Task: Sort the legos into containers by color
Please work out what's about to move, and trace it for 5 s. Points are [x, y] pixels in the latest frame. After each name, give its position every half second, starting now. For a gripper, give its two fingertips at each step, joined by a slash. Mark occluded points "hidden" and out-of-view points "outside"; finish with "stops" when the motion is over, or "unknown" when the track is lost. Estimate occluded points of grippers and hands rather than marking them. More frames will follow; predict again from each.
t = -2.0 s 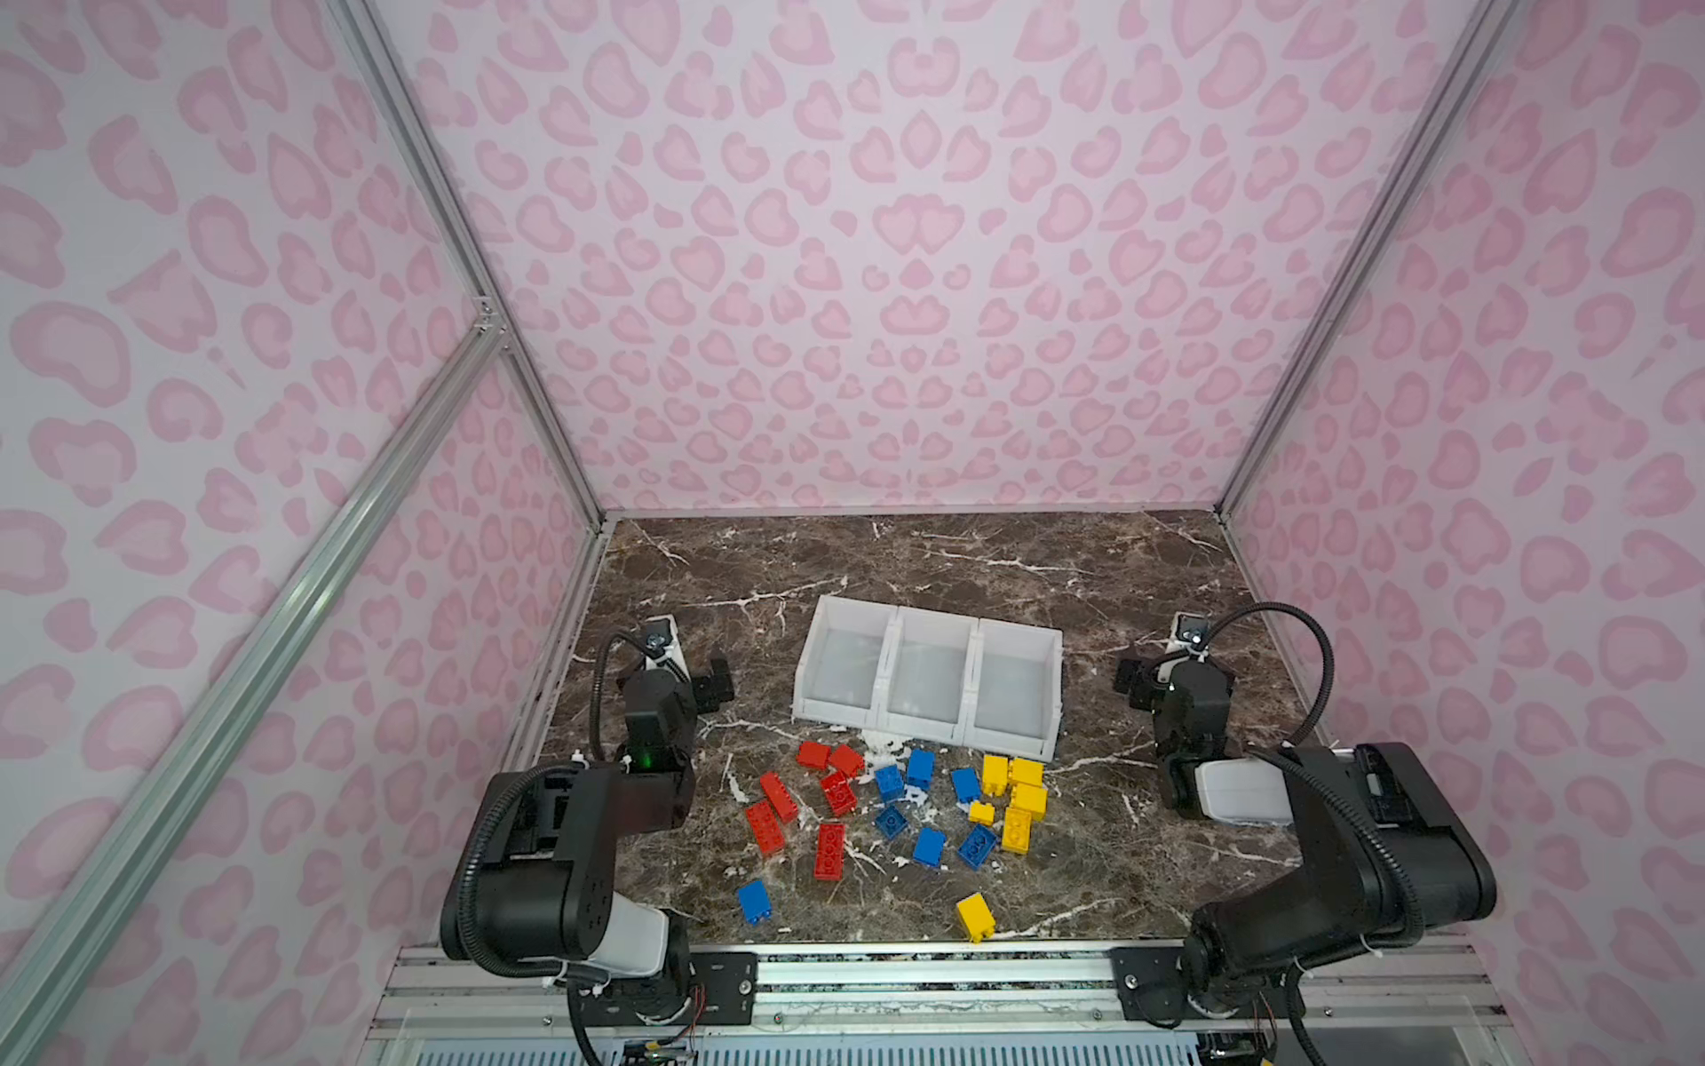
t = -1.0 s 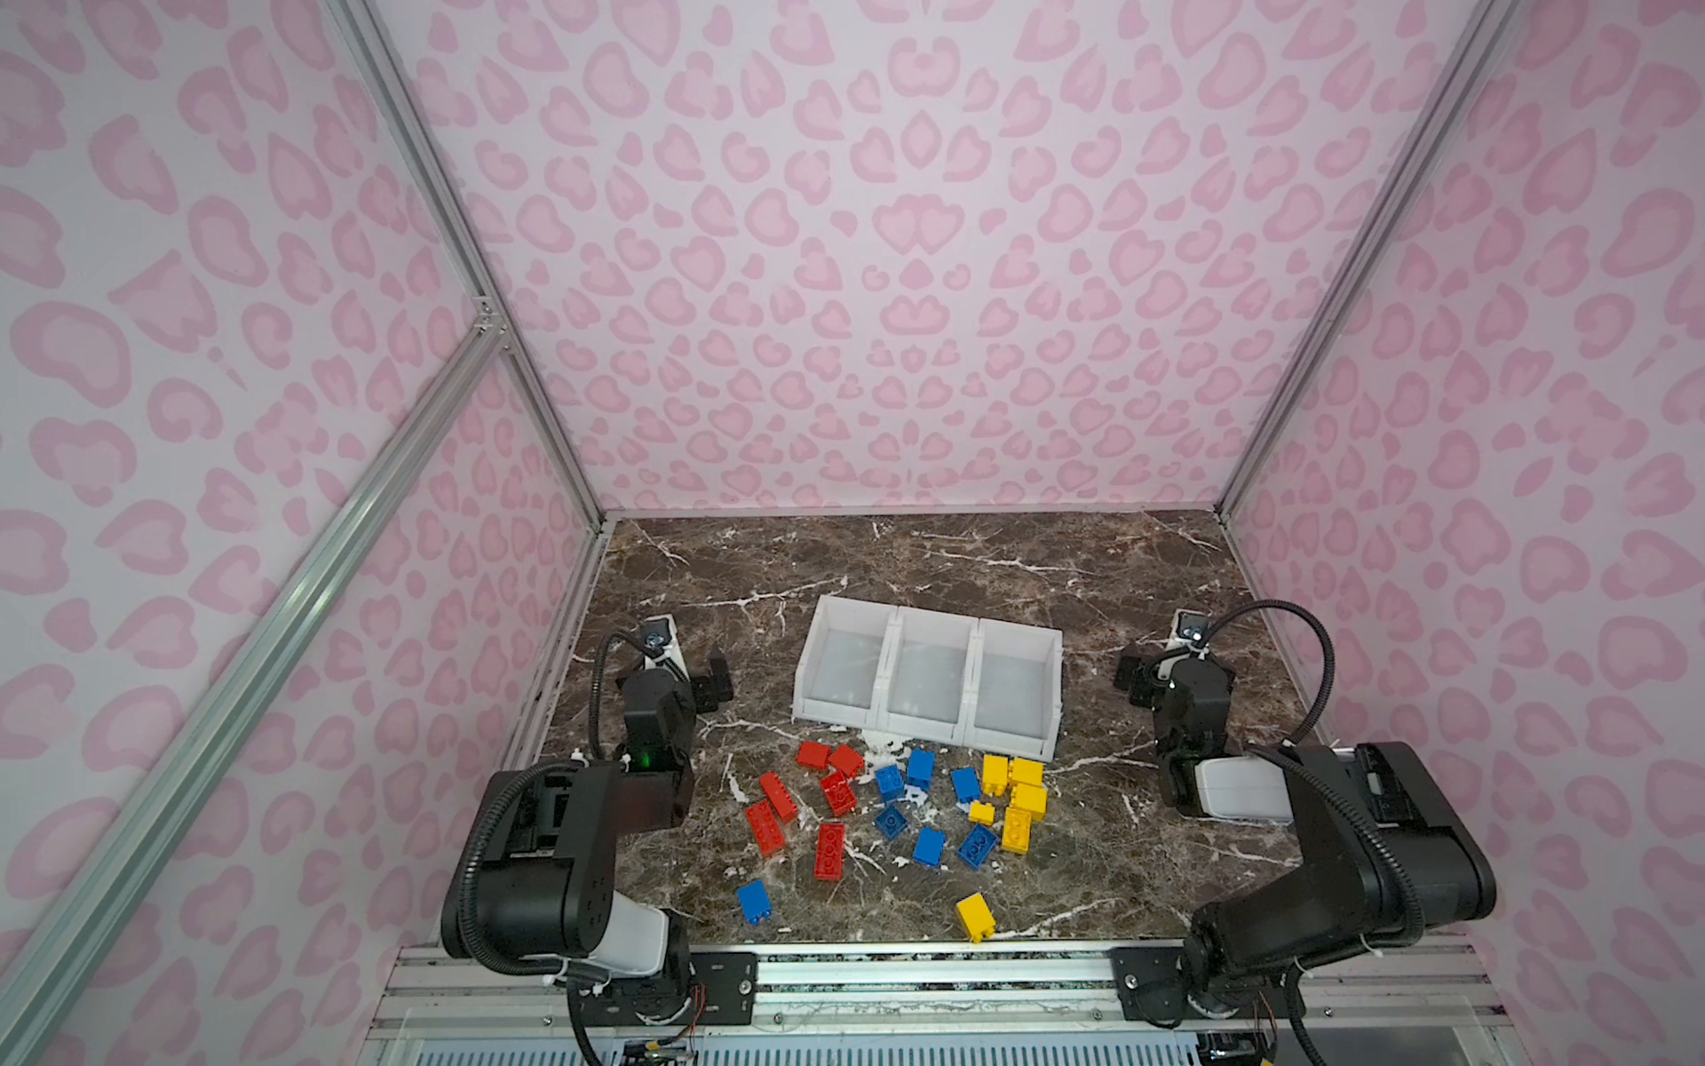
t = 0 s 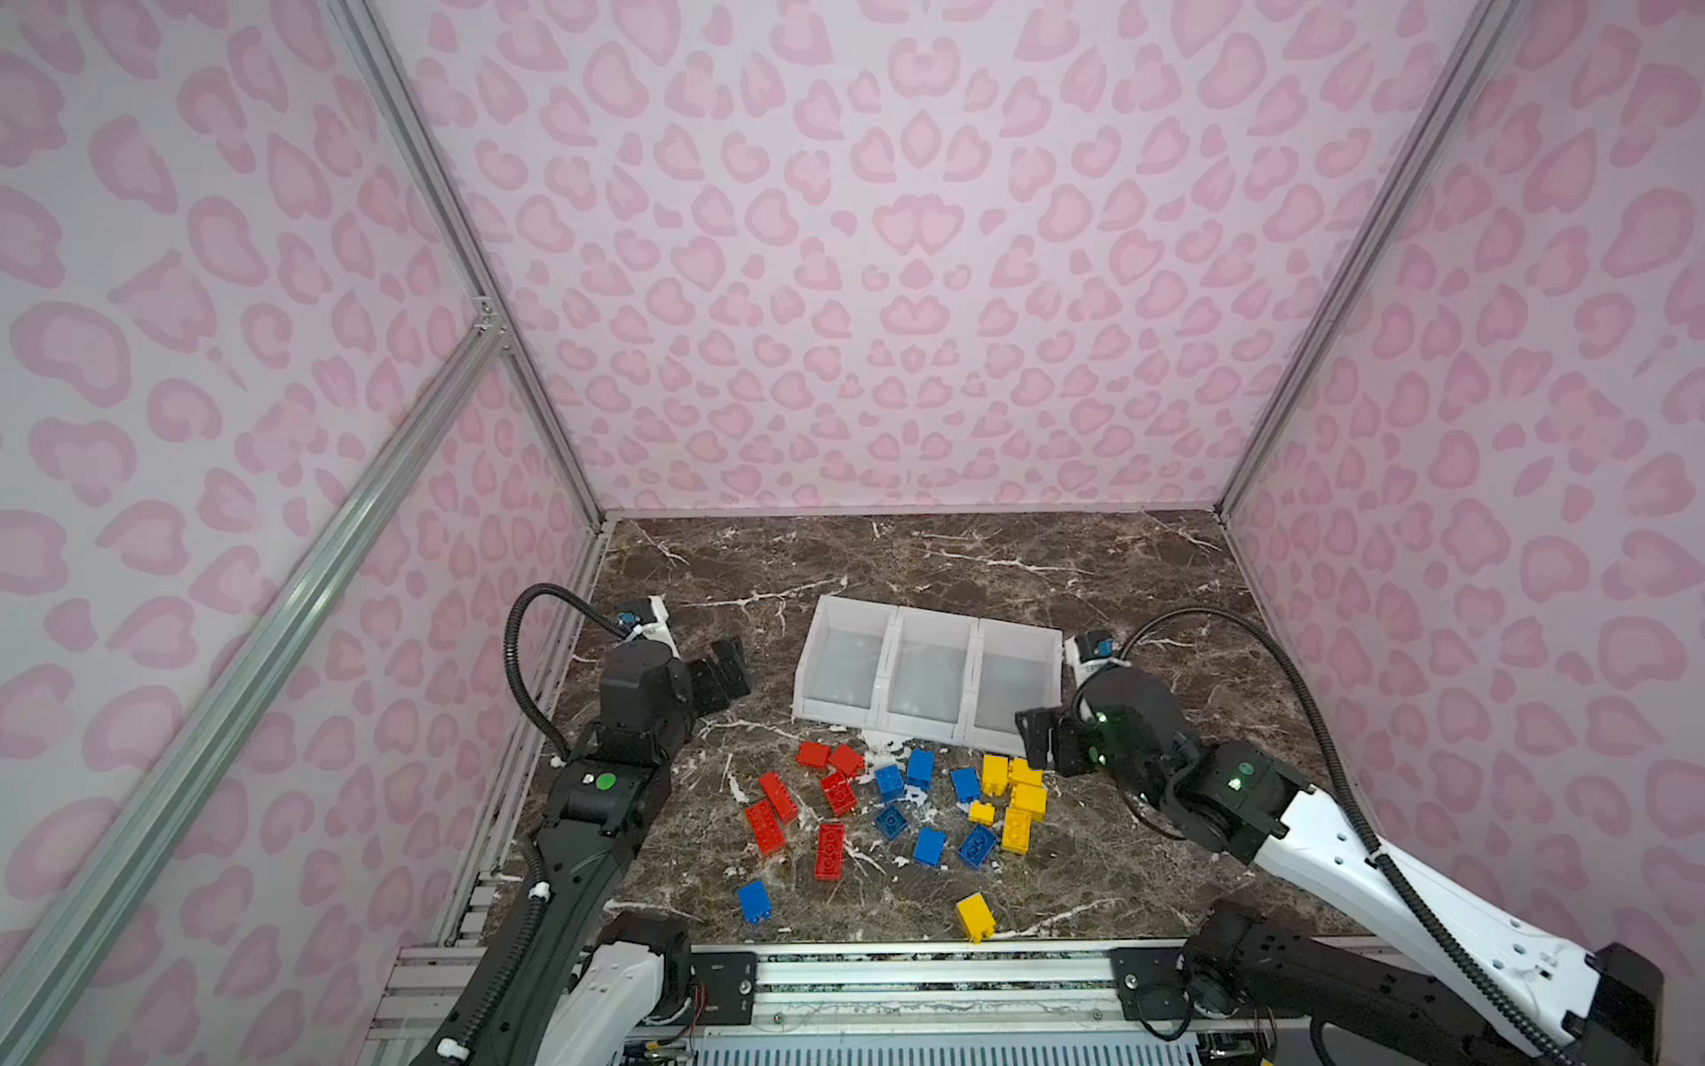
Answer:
yellow lego brick: [975, 917] [975, 917] hidden hidden hidden [1015, 696] [1020, 691] hidden [1020, 690] stops
robot's left gripper: [672, 661]/[734, 640] [702, 730]/[759, 706] [706, 743]/[763, 719] [706, 746]/[762, 721] [703, 750]/[759, 723] [704, 758]/[759, 731] [707, 761]/[763, 734] [734, 776]/[794, 759] [746, 782]/[790, 769] [770, 776]/[802, 769] [794, 765]/[809, 763]
robot's right gripper: [1018, 717]/[1085, 708] [961, 882]/[1016, 858] [953, 909]/[992, 893] [965, 912]/[986, 904] [981, 734]/[1000, 731] [999, 691]/[1020, 688] [990, 673]/[1037, 669] [1004, 708]/[1054, 704] [1002, 744]/[1052, 743] stops

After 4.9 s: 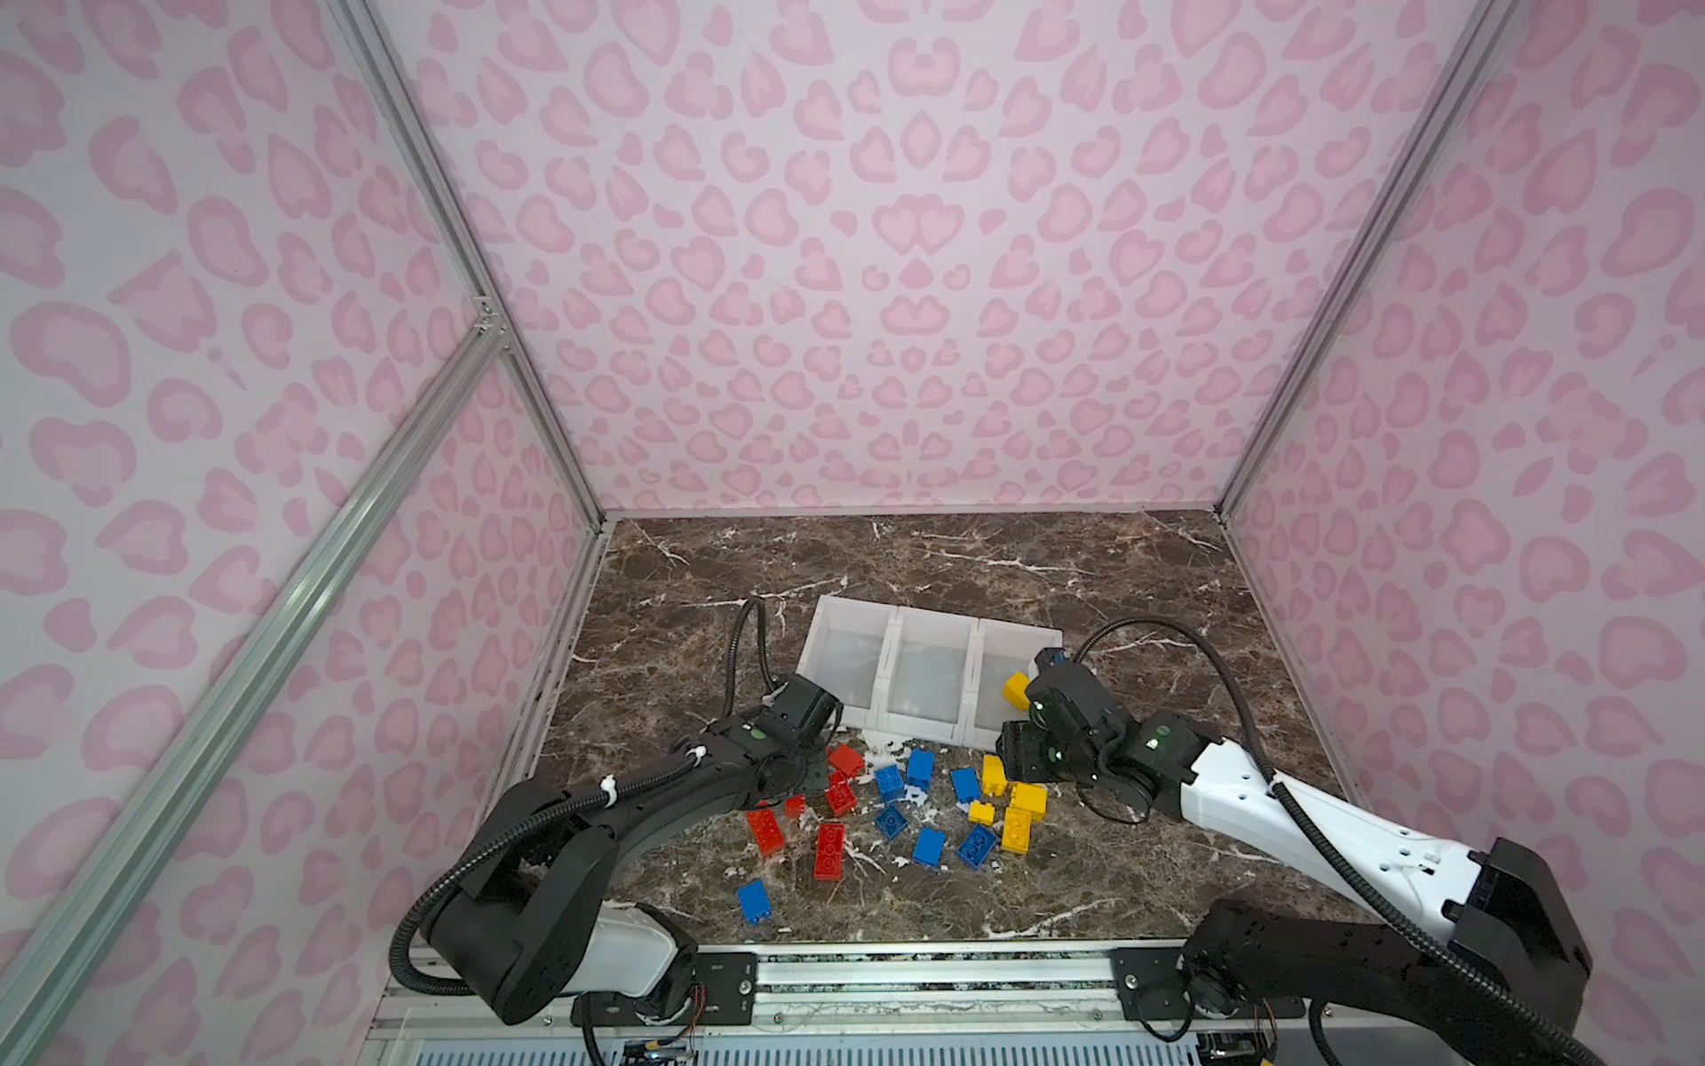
long red lego brick: [789, 794] [821, 686] [858, 656] stops
blue lego brick: [887, 784] [887, 784] [887, 784] [887, 784] [887, 784] [887, 784] [887, 784] hidden hidden hidden [927, 658]
robot's left gripper: [793, 765]/[808, 763] [820, 670]/[836, 668] [857, 628]/[872, 628] [847, 627]/[882, 628] [800, 668]/[841, 665] [762, 716]/[804, 708] [762, 734]/[803, 726] [762, 735]/[803, 728] [760, 742]/[802, 733] stops
robot's right gripper: [997, 748]/[1045, 747] [1003, 737]/[1051, 737] [1032, 750]/[1080, 754] [1059, 756]/[1110, 763] [987, 745]/[1037, 744] [873, 761]/[916, 748] [863, 779]/[893, 768] [876, 777]/[894, 770] [903, 663]/[921, 657] [905, 653]/[925, 648] [904, 646]/[936, 638]

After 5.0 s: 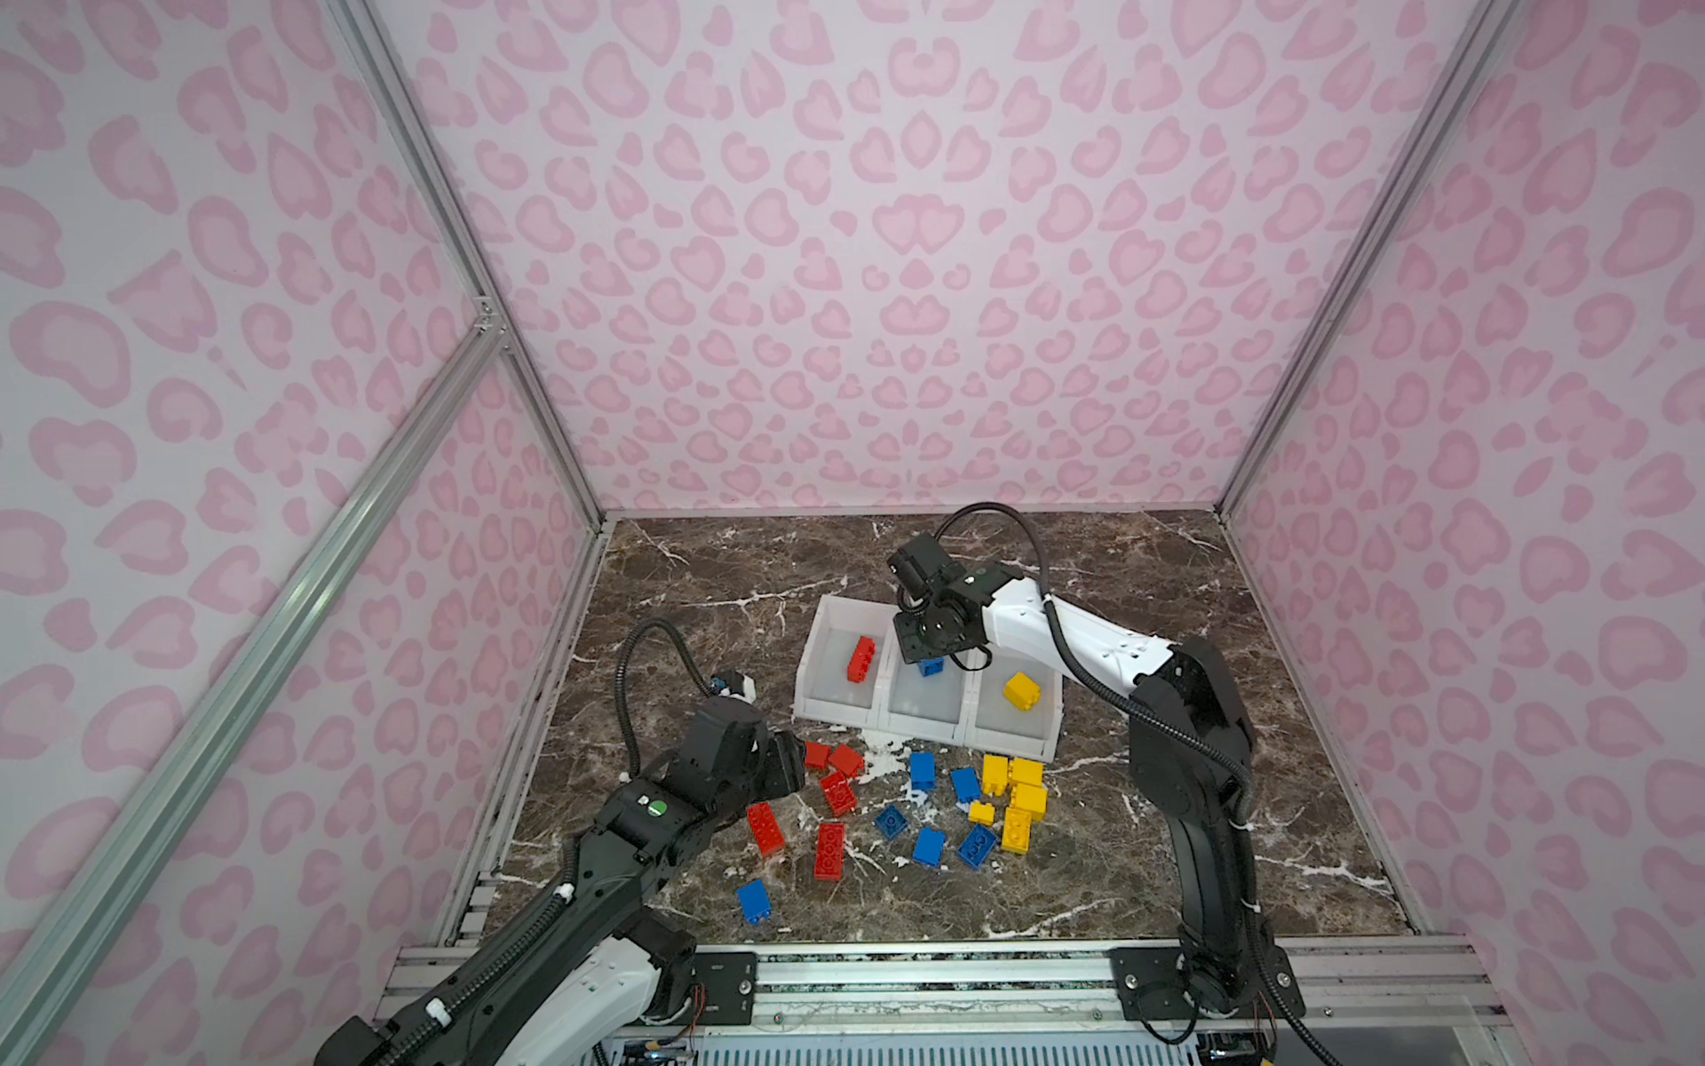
long red lego brick: [765, 826] [765, 826] [765, 826] [765, 826] [767, 826] hidden [834, 661] [834, 680] stops
robot's left gripper: [760, 752]/[801, 743] [755, 763]/[796, 753] [734, 793]/[776, 778] [745, 819]/[783, 805] [761, 814]/[782, 808] [793, 731]/[813, 728] [827, 649]/[845, 650] [820, 644]/[850, 646] [818, 638]/[848, 639] [797, 668]/[828, 667] [779, 735]/[811, 730]
robot's right gripper: [904, 646]/[936, 638] [904, 641]/[938, 632] [925, 664]/[961, 655] [967, 707]/[1005, 703] [974, 712]/[1013, 709] [978, 708]/[1016, 706] [993, 717]/[1031, 716] [992, 720]/[1030, 719] [989, 721]/[1027, 720] [1005, 753]/[1043, 753] [1010, 786]/[1055, 789]

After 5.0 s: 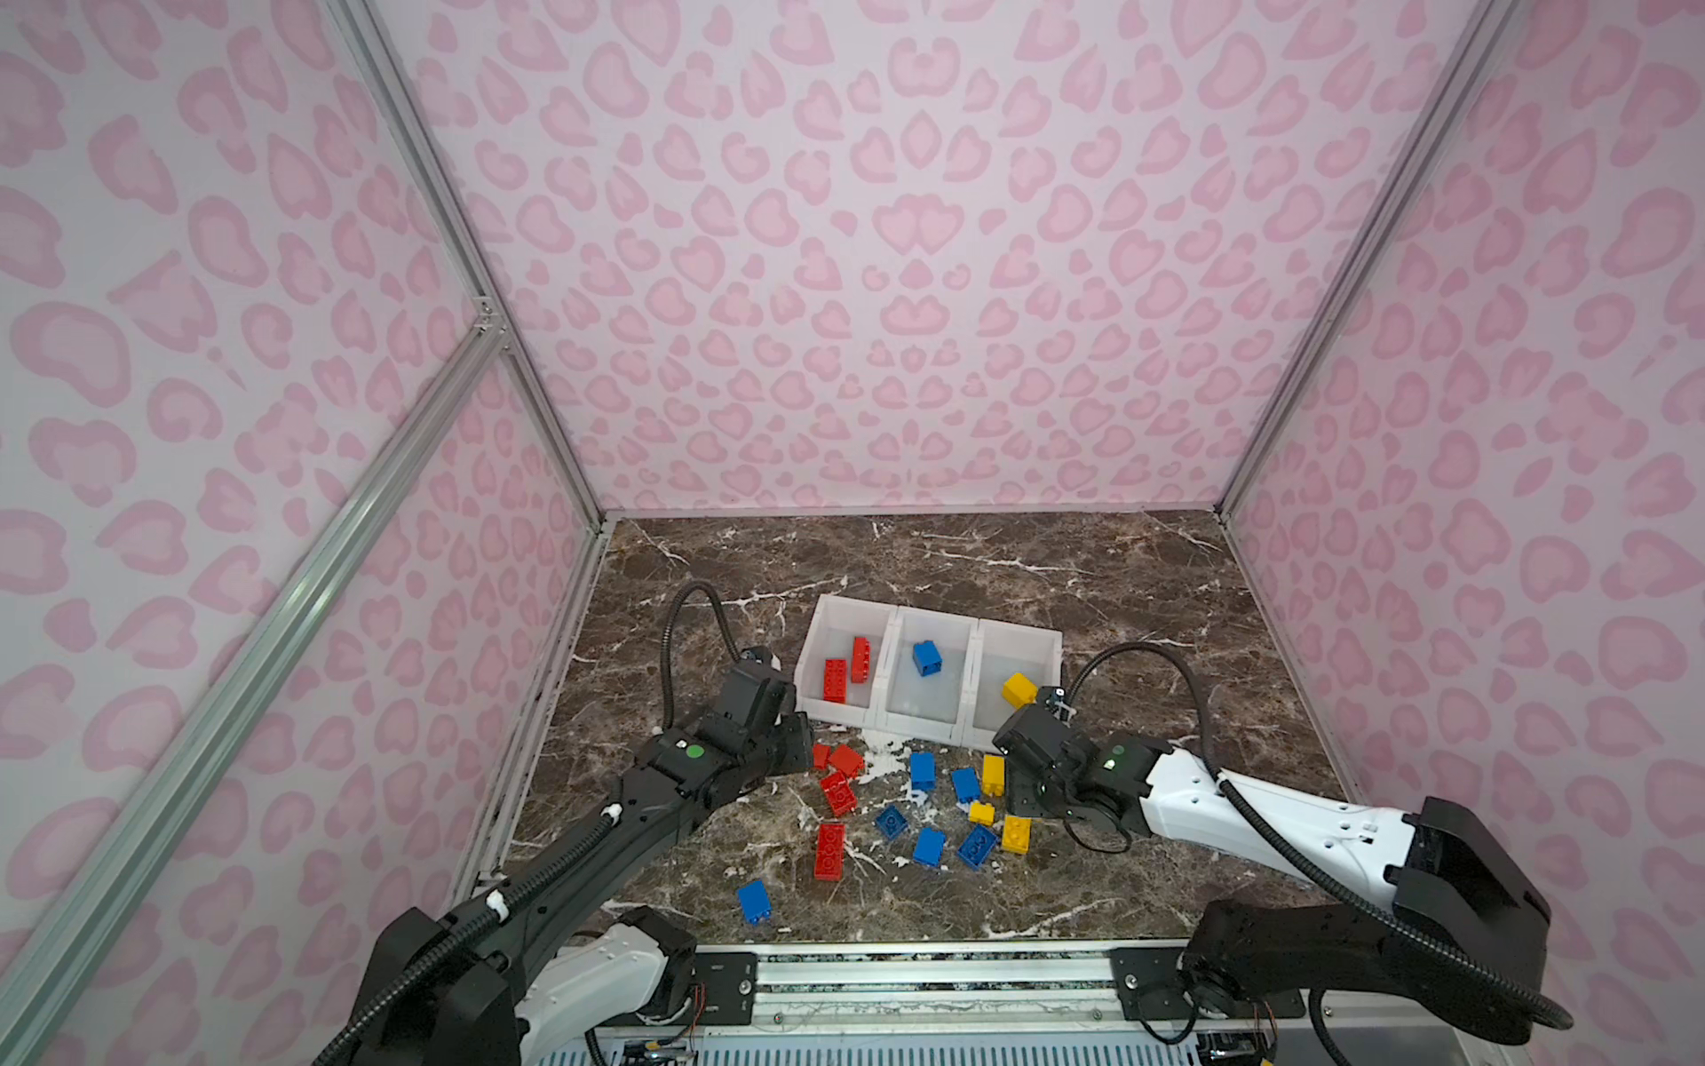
robot's left gripper: [779, 735]/[811, 730] [782, 746]/[813, 742] [782, 747]/[813, 742] [782, 748]/[813, 743] [774, 759]/[805, 753] [774, 763]/[805, 757] [779, 773]/[811, 768] [815, 830]/[848, 833] [836, 834]/[852, 837] [833, 682]/[851, 684] [835, 631]/[859, 635]
robot's right gripper: [1010, 786]/[1055, 789] [1011, 797]/[1047, 800] [1022, 796]/[1048, 799] [1017, 705]/[1043, 707] [982, 693]/[1013, 691] [985, 696]/[1022, 694] stops

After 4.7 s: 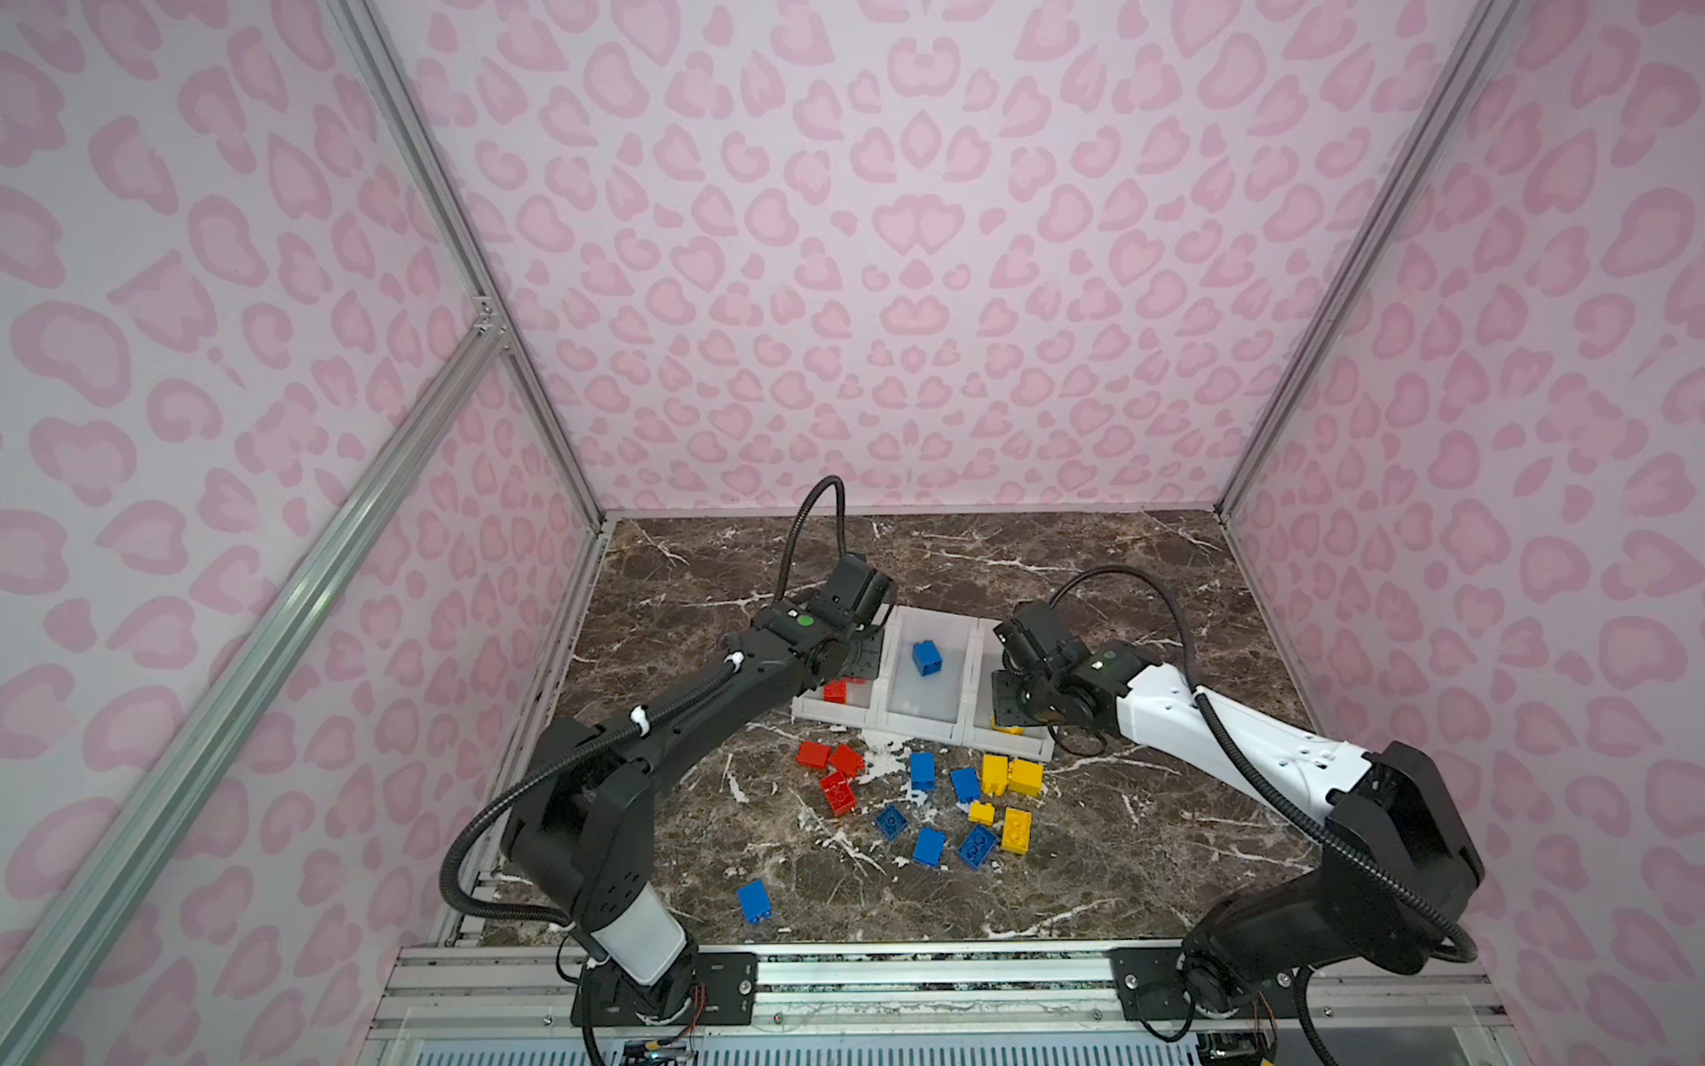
yellow lego brick: [1015, 831] [1015, 831] [1015, 831] [1015, 831] [1015, 831] [1015, 831] hidden hidden hidden [994, 682] [994, 682]
robot's left gripper: [840, 641]/[857, 643] [830, 631]/[864, 636] [826, 625]/[862, 631] [819, 636]/[855, 640] [780, 708]/[818, 706] [769, 745]/[806, 740] stops
robot's right gripper: [994, 702]/[1028, 701] [997, 703]/[1032, 702] [1000, 704]/[1035, 703] [1005, 710]/[1040, 709] [999, 769]/[1035, 767] [999, 818]/[1035, 818] [1008, 825]/[1029, 826] [1009, 701]/[1028, 702] [992, 677]/[1012, 677] stops

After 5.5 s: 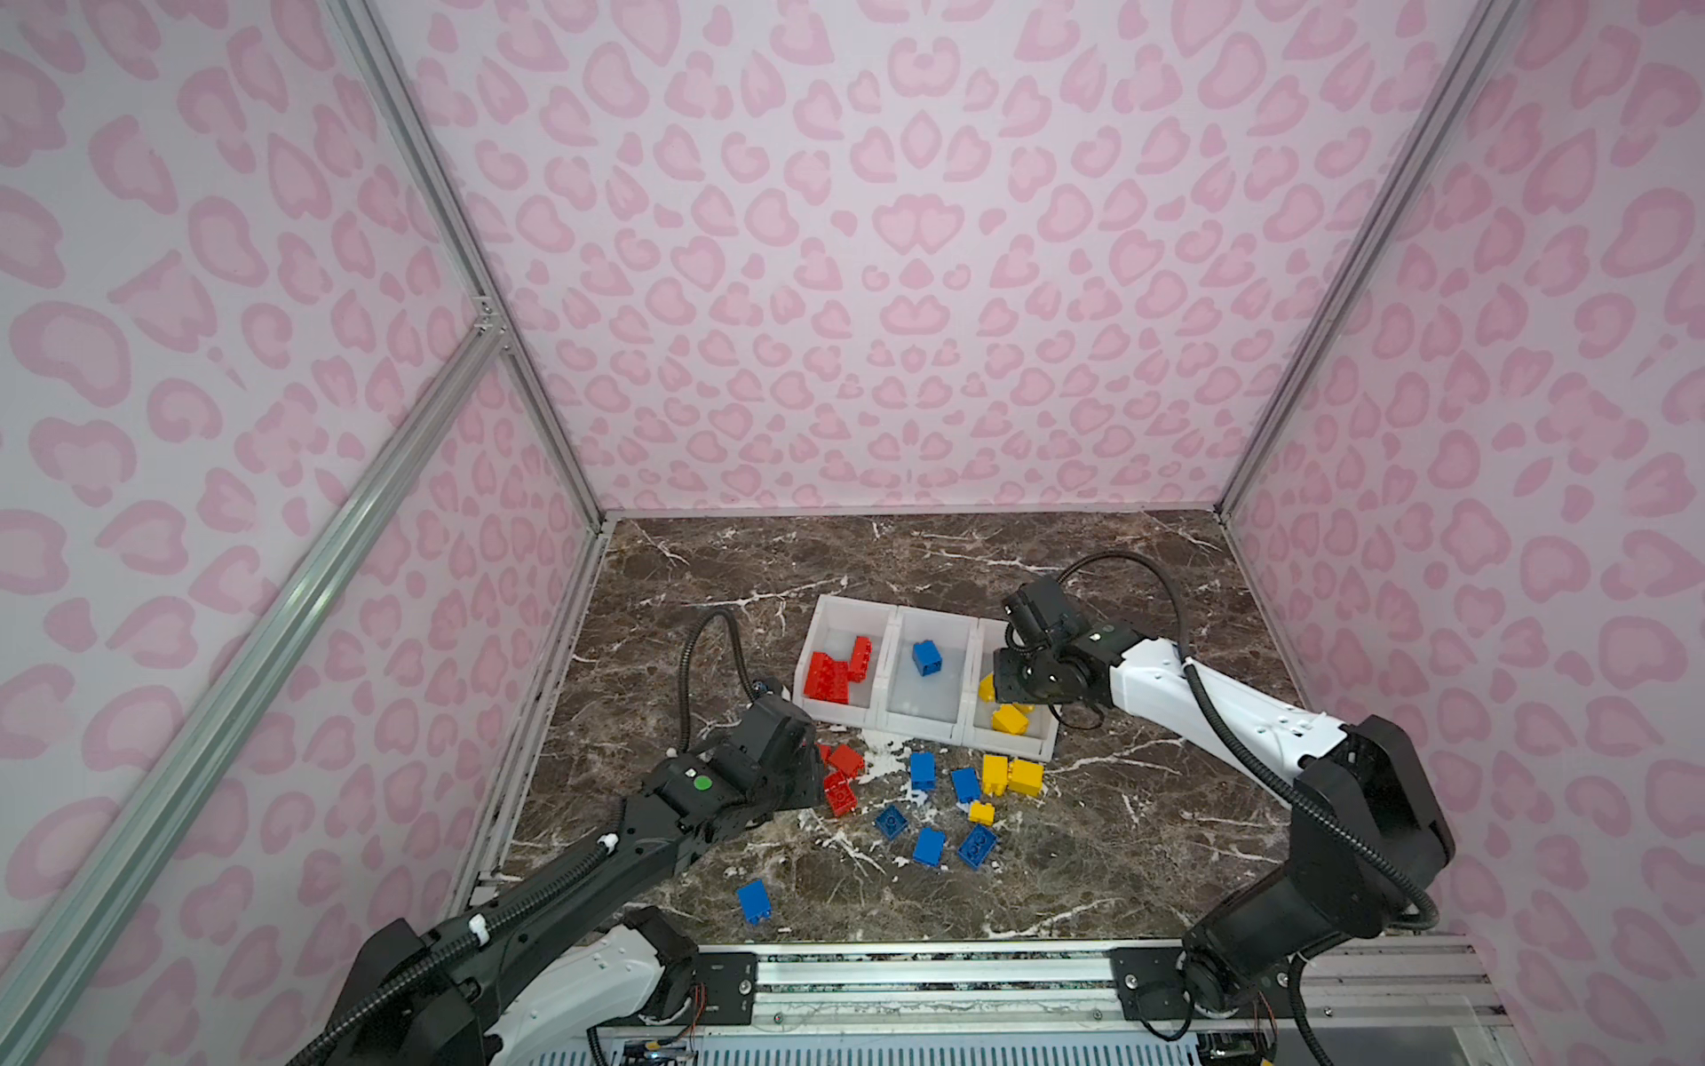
short red lego brick: [839, 794] hidden hidden hidden hidden hidden [844, 653] stops
robot's left gripper: [783, 769]/[821, 765] [813, 773]/[852, 770] [825, 781]/[862, 781] [828, 783]/[854, 783] [830, 775]/[850, 775] [828, 651]/[847, 652] [828, 609]/[859, 612] [818, 611]/[853, 613] [788, 663]/[824, 662] [769, 707]/[806, 701] [764, 727]/[801, 719]
robot's right gripper: [994, 682]/[1029, 683] [1014, 704]/[1050, 707] [1033, 722]/[1069, 726] [1033, 724]/[1070, 728] [1035, 724]/[1071, 729] [1041, 724]/[1077, 729] [1055, 725]/[1094, 731] [1066, 729]/[1106, 736] [1065, 743]/[1104, 750] [1049, 755]/[1087, 761] [990, 793]/[1029, 793]

